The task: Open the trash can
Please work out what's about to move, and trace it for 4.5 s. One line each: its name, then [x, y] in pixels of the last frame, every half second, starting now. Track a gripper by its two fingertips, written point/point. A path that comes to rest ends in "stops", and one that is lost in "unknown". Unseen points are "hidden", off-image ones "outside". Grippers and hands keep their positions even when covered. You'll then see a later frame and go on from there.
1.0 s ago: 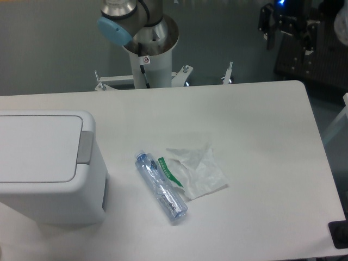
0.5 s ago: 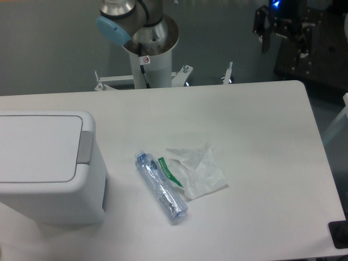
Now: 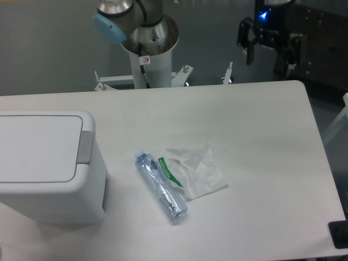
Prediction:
white trash can lid: [38, 148] [38, 148] [38, 148] [38, 148] [38, 148] [38, 148] [38, 148] [38, 148] [18, 122] hidden
gripper: [285, 75]/[251, 64] [272, 82]/[234, 74] [252, 91]/[210, 88] [205, 118]/[163, 119] [162, 141]/[119, 139] [142, 149]/[99, 146] [135, 153]/[92, 149] stops

